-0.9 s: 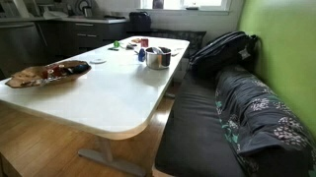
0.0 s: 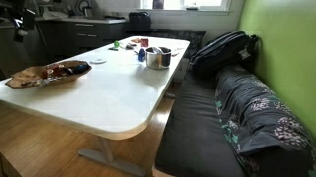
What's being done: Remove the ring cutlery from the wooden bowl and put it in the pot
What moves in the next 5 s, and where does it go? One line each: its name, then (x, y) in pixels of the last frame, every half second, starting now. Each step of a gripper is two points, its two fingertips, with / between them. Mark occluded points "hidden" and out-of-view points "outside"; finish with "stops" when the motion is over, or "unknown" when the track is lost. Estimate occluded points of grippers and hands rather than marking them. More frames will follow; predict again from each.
gripper: (18, 42)/outside (15, 51)/outside (37, 70)/(13, 67) (42, 79)/(25, 77) (32, 82)/(28, 82) (33, 85)/(24, 84) (31, 86)/(26, 85) (30, 86)/(29, 86) (33, 84)/(22, 83) (37, 77)/(17, 75) (43, 79)/(22, 77)

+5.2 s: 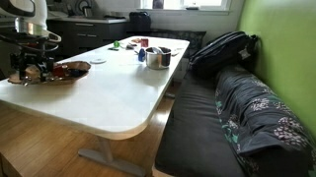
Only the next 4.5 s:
metal ring cutlery: (42, 80) (43, 79) (40, 77) (30, 67) (26, 53) (36, 39) (78, 27) (109, 24) (133, 27) (149, 38)
gripper: (43, 81)/(24, 80) (39, 82)/(31, 82) (35, 77)/(30, 76) (18, 58)/(12, 56) (17, 33)/(12, 32) (44, 17)/(39, 16) outside outside (140, 11)/(137, 13) (157, 24)/(155, 26)

